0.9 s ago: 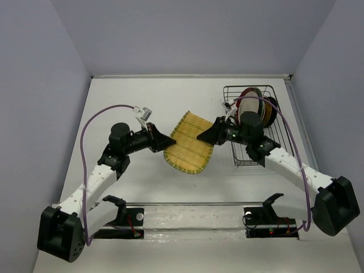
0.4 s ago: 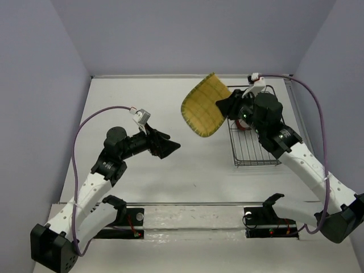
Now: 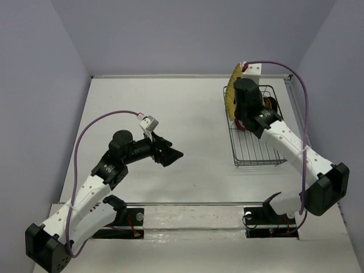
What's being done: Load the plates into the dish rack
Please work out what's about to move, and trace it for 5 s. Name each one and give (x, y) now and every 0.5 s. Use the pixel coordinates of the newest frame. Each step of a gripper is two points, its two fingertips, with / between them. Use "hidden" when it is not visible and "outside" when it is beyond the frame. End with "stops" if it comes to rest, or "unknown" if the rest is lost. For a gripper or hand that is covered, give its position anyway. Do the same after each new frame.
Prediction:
yellow woven bamboo plate: (233, 93) hidden (243, 102) (241, 105) (241, 104) (241, 102) (240, 102) (240, 99) (240, 96) (238, 97) (235, 96)
black wire dish rack: (257, 126) (257, 126) (257, 126) (257, 125) (257, 122) (255, 116) stops
robot's right gripper: (244, 89)/(249, 89) (256, 91)/(261, 92) (251, 95)/(255, 95) (247, 101)/(251, 101) (249, 103)/(253, 104) (247, 104)/(251, 106) (247, 104)/(251, 105) (250, 95)/(255, 96) (250, 91)/(254, 93) (245, 98)/(248, 100) (236, 102)/(253, 109)

